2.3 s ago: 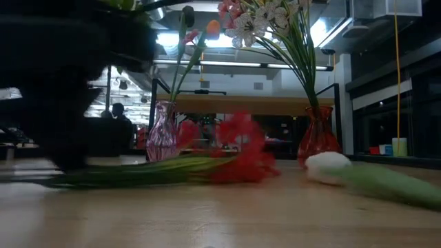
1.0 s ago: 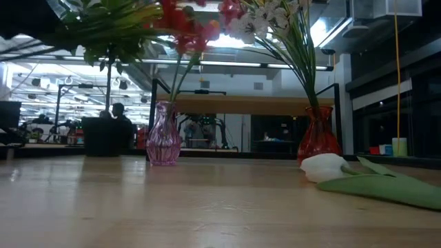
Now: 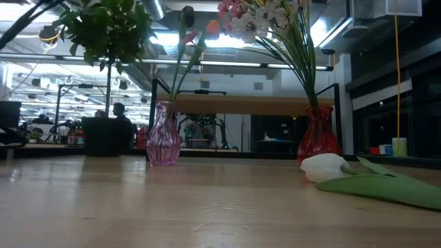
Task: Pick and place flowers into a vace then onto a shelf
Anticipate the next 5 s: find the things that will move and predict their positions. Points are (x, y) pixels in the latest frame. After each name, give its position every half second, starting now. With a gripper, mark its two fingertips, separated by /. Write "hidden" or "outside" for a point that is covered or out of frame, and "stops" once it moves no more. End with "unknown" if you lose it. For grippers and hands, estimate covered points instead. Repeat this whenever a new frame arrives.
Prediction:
red flower bunch with long green leaves: (24, 19) (91, 30) (150, 25) (172, 28) (173, 29) (175, 30) (174, 31) (171, 31) (170, 33) (174, 34) (177, 36)
robot's left gripper: outside outside outside outside outside (191, 3)/(191, 3) (192, 6)/(192, 6) (186, 22)/(186, 21) (174, 20)/(174, 20) (177, 37)/(177, 37) (178, 40)/(178, 40)

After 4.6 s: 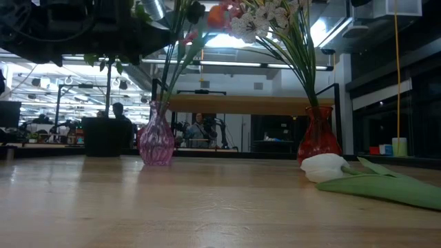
robot's left gripper: (177, 37)/(177, 37) (179, 42)/(179, 42) (184, 51)/(184, 51) (184, 49)/(184, 49) (181, 51)/(181, 50) (177, 51)/(178, 50) (174, 50)/(175, 50) (171, 54)/(176, 51) (158, 51)/(165, 51) (139, 28)/(145, 26) outside

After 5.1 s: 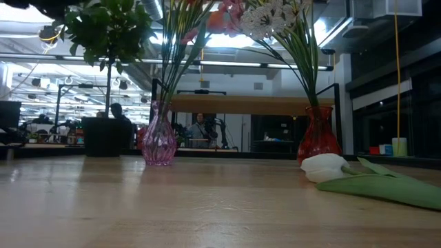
white tulip: (373, 183) (373, 183) (373, 183) (373, 183) (373, 183) (373, 183) (363, 179) (336, 171) (311, 77) hidden hidden

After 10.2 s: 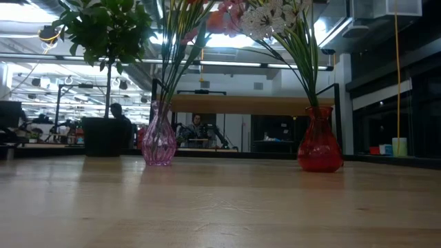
white tulip: (154, 10) (147, 15) (143, 20) (141, 24) (142, 29) (145, 37) (149, 48) (149, 54) (149, 59) (148, 64) (147, 69)
robot's left gripper: outside outside (148, 32)/(148, 32) (150, 35)/(150, 34) (151, 43)/(151, 43) (156, 54)/(156, 54) (161, 67)/(161, 67) (159, 77)/(158, 74) (157, 86)/(155, 83) (148, 77)/(146, 72) (136, 79)/(131, 75)
robot's right gripper: outside outside (380, 2)/(380, 2) (366, 12)/(366, 12) (360, 18)/(360, 18) (361, 20)/(361, 20) stops

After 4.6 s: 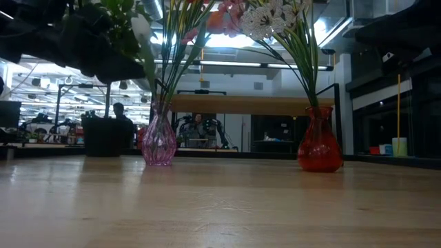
robot's left gripper: (146, 74)/(143, 70) (134, 83)/(130, 80) (127, 89)/(121, 85) (123, 87)/(123, 87) (128, 86)/(121, 82) (132, 91)/(126, 83) (141, 98)/(139, 91) (149, 108)/(150, 105) (159, 112)/(163, 110) (163, 111)/(168, 108) (166, 119)/(170, 118)

